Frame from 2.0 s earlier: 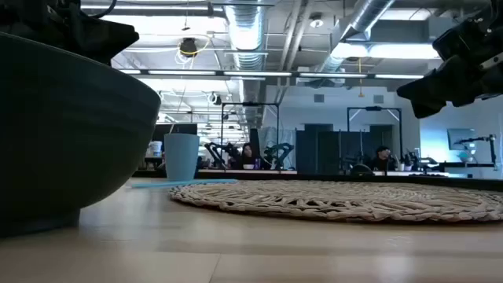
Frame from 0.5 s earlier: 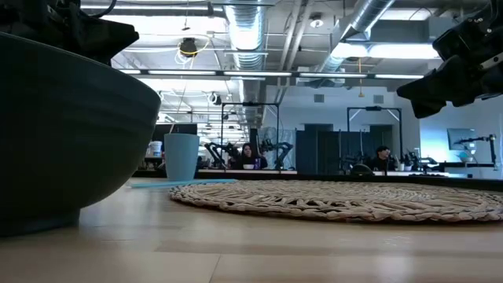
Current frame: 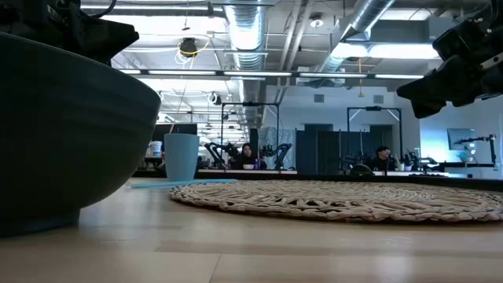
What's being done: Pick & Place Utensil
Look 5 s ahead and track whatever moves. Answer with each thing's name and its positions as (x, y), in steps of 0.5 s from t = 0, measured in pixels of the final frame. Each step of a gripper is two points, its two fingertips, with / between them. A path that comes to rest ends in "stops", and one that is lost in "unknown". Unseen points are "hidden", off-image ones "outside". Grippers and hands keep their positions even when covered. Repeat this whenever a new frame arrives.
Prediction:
dark ceramic bowl: (59, 132) (59, 132) (59, 132) (59, 132) (59, 132) (59, 132) (63, 111) (67, 89) (94, 69) (213, 51) (300, 60)
robot's left gripper: (139, 35)/(135, 30) (139, 35)/(135, 30) (139, 33)/(135, 28) (139, 29)/(135, 23) (155, 22)/(152, 15) (157, 13)/(145, 1) (144, 86)/(118, 62) (111, 136)/(84, 120) (161, 59)/(160, 57) (247, 20)/(246, 19) (293, 89)/(293, 88)
robot's right gripper: (397, 93)/(397, 93) (397, 93)/(397, 93) (393, 65)/(393, 65) (387, 30)/(387, 31) (393, 6)/(392, 9) outside/(375, 12) outside/(375, 9) outside/(375, 8) outside/(377, 5) outside outside

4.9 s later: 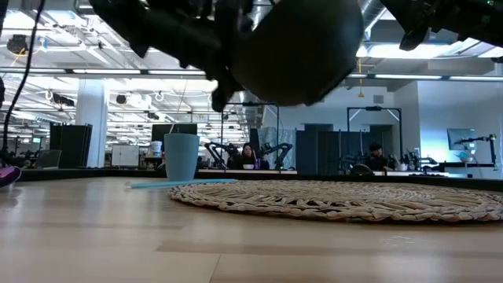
dark ceramic bowl: (298, 49) (309, 107) (318, 138) (323, 146) stops
robot's left gripper: (285, 82)/(285, 80) (294, 137)/(295, 136) (292, 147)/(294, 143) (296, 137)/(300, 130) (293, 57)/(295, 48) (263, 30)/(263, 23) (236, 49)/(237, 46) (233, 54)/(234, 52) stops
robot's right gripper: outside outside outside outside outside outside/(352, 15) (338, 30)/(340, 43) (382, 55)/(387, 74) outside outside outside

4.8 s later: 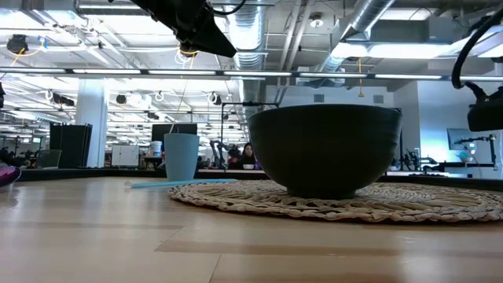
dark metal fork: hidden hidden (478, 116) (412, 60) (396, 75) (395, 91) (395, 102) stops
robot's left gripper: (233, 54)/(234, 52) (233, 54)/(234, 53) (233, 55)/(234, 53) (232, 55)/(234, 53) (231, 58)/(232, 56) (231, 58)/(232, 56) (231, 58)/(232, 56) (228, 61)/(230, 59) (174, 106)/(177, 104) (109, 131)/(113, 127) (16, 137)/(29, 133)
robot's right gripper: outside outside outside (413, 60)/(413, 61) (368, 102)/(369, 103) (351, 102)/(357, 109) (337, 105)/(343, 113) (320, 75)/(320, 75) (325, 93)/(325, 93) (296, 97)/(296, 97) (289, 80)/(289, 80)

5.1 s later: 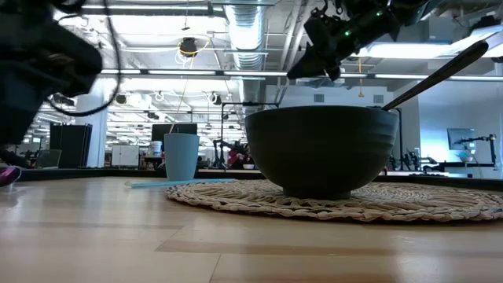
dark metal fork: (395, 103) (395, 103) (395, 103) (395, 103) (395, 103) (395, 103) (395, 103) (395, 103) (403, 101) (401, 95) (397, 92)
iridescent spoon: (7, 176) (7, 176) (7, 176) (21, 169) (83, 137) (145, 106) (207, 75) (247, 68) (260, 95) (268, 102) (269, 99)
robot's left gripper: outside/(10, 137) outside outside outside (111, 90)/(113, 88) (208, 61)/(210, 58) (261, 31)/(263, 27) (253, 75)/(256, 71) (258, 96)/(263, 90) (260, 92)/(265, 85) (265, 84)/(269, 76)
robot's right gripper: (287, 76)/(287, 76) (284, 67)/(284, 67) (284, 67)/(284, 67) (284, 67)/(284, 67) (282, 64)/(282, 64) (279, 60)/(279, 60) (279, 61)/(279, 61) (289, 52)/(289, 52) (308, 46)/(308, 46) (300, 76)/(300, 76) (307, 123)/(307, 123)

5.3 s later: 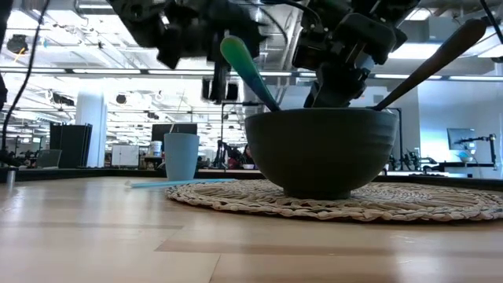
light blue cup: (182, 157) (182, 157) (182, 157) (182, 157) (179, 157) (194, 129) (235, 88) (258, 104) (255, 144) (258, 153) (262, 154)
robot's left gripper: (268, 28)/(268, 20) (226, 52)/(227, 49) (204, 105)/(207, 100) (194, 136)/(199, 134) (189, 143)/(192, 142) (197, 133)/(198, 132) (229, 45)/(229, 45) (266, 95)/(267, 95) (266, 132)/(266, 132) (268, 96)/(270, 93) (239, 73)/(241, 70)
robot's right gripper: (308, 124)/(308, 124) (298, 112)/(298, 112) (298, 111)/(298, 111) (298, 112)/(298, 112) (298, 112)/(298, 112) (298, 112)/(298, 112) (314, 112)/(314, 112) (325, 89)/(325, 89) stops

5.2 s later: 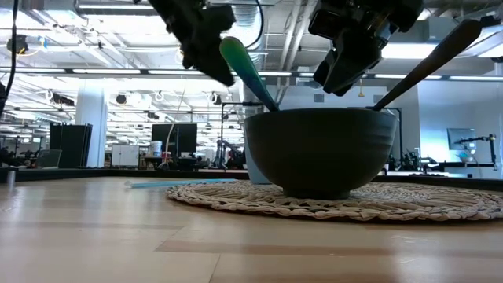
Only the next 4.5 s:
light blue straw: (182, 183) (182, 183) (182, 183) (185, 181) (185, 182) (163, 182) (162, 182) (160, 181) (158, 175) (159, 136)
robot's left gripper: (229, 85)/(231, 84) (199, 138)/(201, 138) (203, 160)/(206, 158) (209, 184)/(211, 183) (208, 184)/(208, 184) (217, 116)/(217, 116) (189, 162)/(194, 163) (182, 178)/(189, 180) (188, 182)/(189, 182) (205, 123)/(206, 122)
robot's right gripper: (326, 90)/(326, 90) (325, 89)/(325, 89) (324, 88)/(323, 88) (320, 86)/(320, 86) (320, 86)/(320, 86) (315, 89)/(315, 89) (317, 81)/(317, 81) (319, 80)/(319, 80) (318, 79)/(318, 79) (316, 77)/(316, 77)

